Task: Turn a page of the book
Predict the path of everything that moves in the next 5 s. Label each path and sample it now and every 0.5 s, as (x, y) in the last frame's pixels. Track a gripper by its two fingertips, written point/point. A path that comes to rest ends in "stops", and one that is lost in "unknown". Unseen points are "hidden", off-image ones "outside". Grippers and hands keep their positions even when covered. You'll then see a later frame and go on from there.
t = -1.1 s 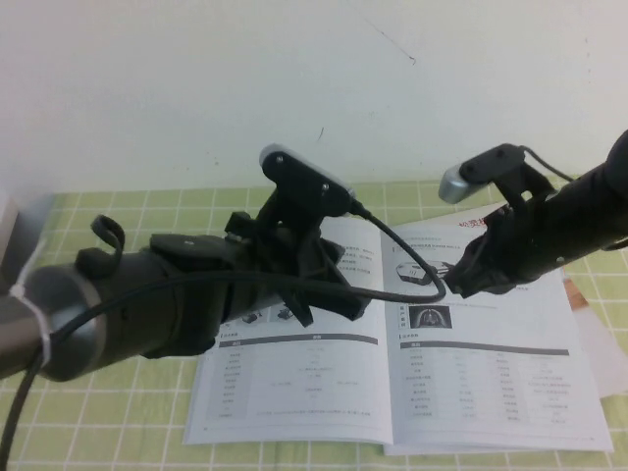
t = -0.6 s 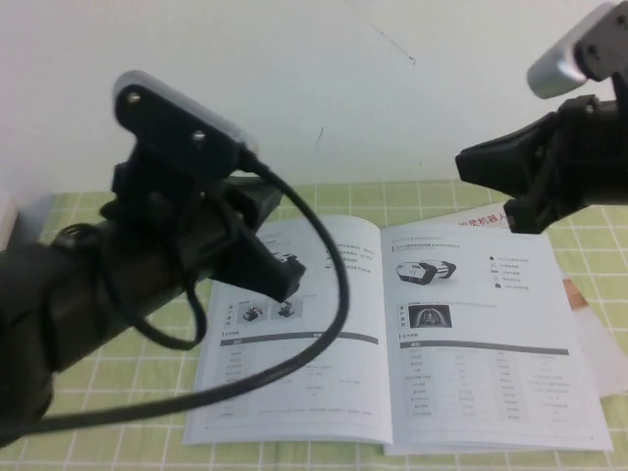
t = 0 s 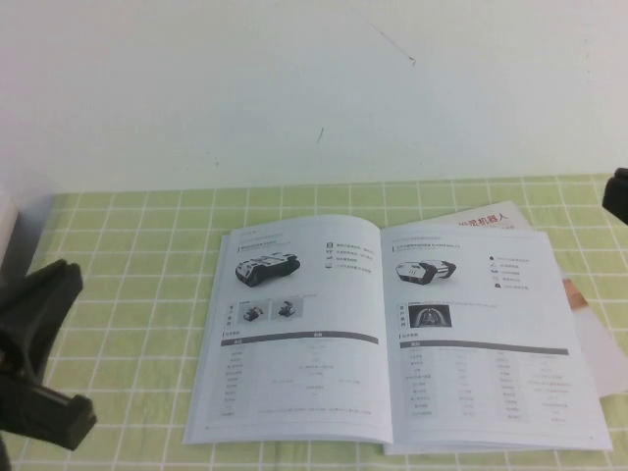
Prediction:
robot's left gripper: (84, 273)/(84, 273) (46, 290)/(46, 290) (48, 293)/(48, 293) (48, 293)/(48, 293) (48, 293)/(48, 293) (48, 293)/(48, 293) (54, 301)/(54, 301) (54, 301)/(54, 301) outside outside outside
robot's right gripper: (613, 177)/(613, 177) outside outside outside outside outside outside stops

